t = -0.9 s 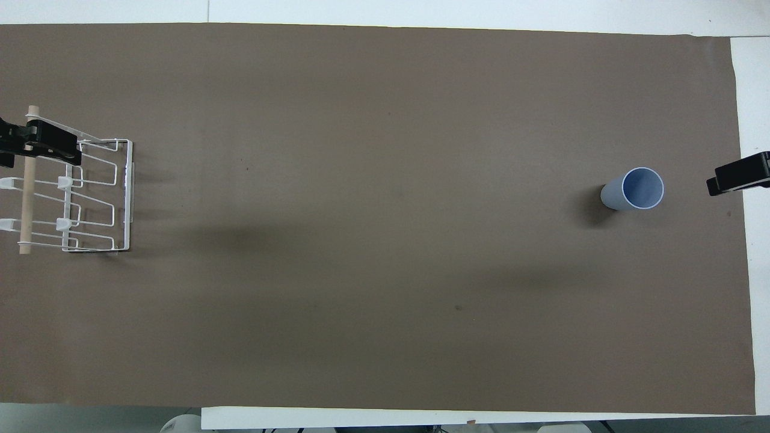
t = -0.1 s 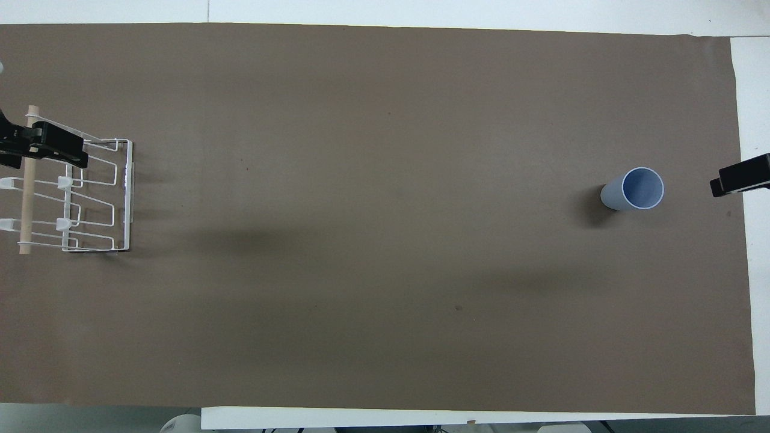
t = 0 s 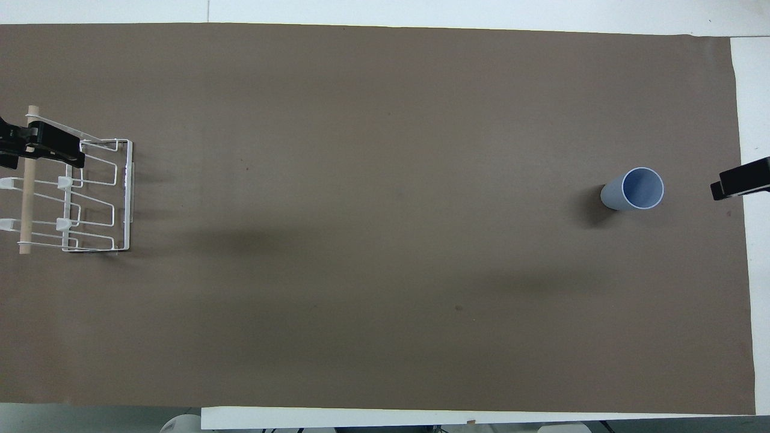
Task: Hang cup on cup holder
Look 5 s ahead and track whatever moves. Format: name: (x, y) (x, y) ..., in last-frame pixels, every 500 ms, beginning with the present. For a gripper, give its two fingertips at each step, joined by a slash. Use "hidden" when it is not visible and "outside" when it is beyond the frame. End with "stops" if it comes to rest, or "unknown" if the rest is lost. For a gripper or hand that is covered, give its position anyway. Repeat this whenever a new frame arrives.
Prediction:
blue plastic cup: (633, 189) (633, 189) (633, 189) (631, 188) (608, 184) (445, 152) (300, 168) (250, 181) (245, 186) (234, 185) (182, 171)
robot's left gripper: (72, 161)/(8, 163) (67, 160)/(3, 163) (67, 160)/(3, 163) (67, 160)/(3, 163) (67, 160)/(3, 163) (87, 169)/(24, 178) (163, 152)/(119, 201) (179, 128)/(166, 193) (221, 154)/(212, 216) (237, 164)/(232, 212) (174, 148)/(170, 195)
robot's right gripper: outside/(718, 191) (741, 173)/(686, 181) (695, 186)/(648, 192) (664, 189)/(634, 193) (629, 182)/(627, 182) (465, 164)/(464, 163) (301, 179)/(299, 177) (271, 199)/(269, 197) (266, 204)/(264, 202) (267, 205)/(265, 203) (352, 155)/(336, 137)

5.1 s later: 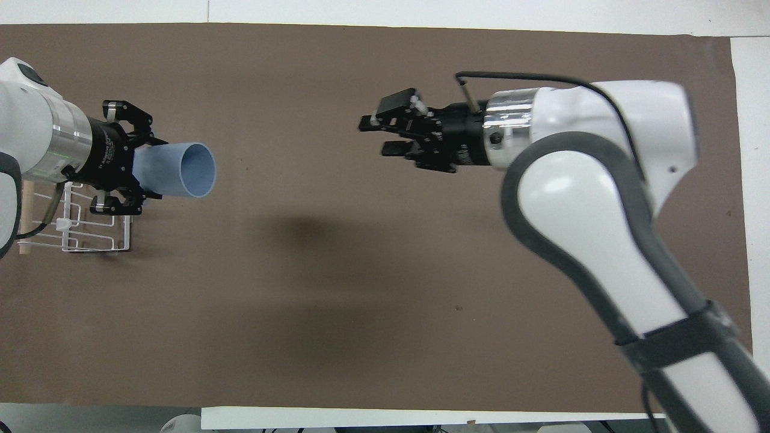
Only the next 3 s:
blue plastic cup: (174, 170) hidden hidden (20, 109) (37, 121) (67, 144) hidden
robot's left gripper: (157, 146)/(153, 193) (88, 129)/(69, 169) (17, 96)/outside (25, 93)/(1, 128) (42, 112)/(24, 147) (49, 104)/(33, 152) (57, 100)/(27, 141)
robot's right gripper: (381, 149)/(362, 126) (586, 160)/(537, 141) (749, 188)/(675, 179) (764, 190)/(689, 186) outside/(695, 190) stops

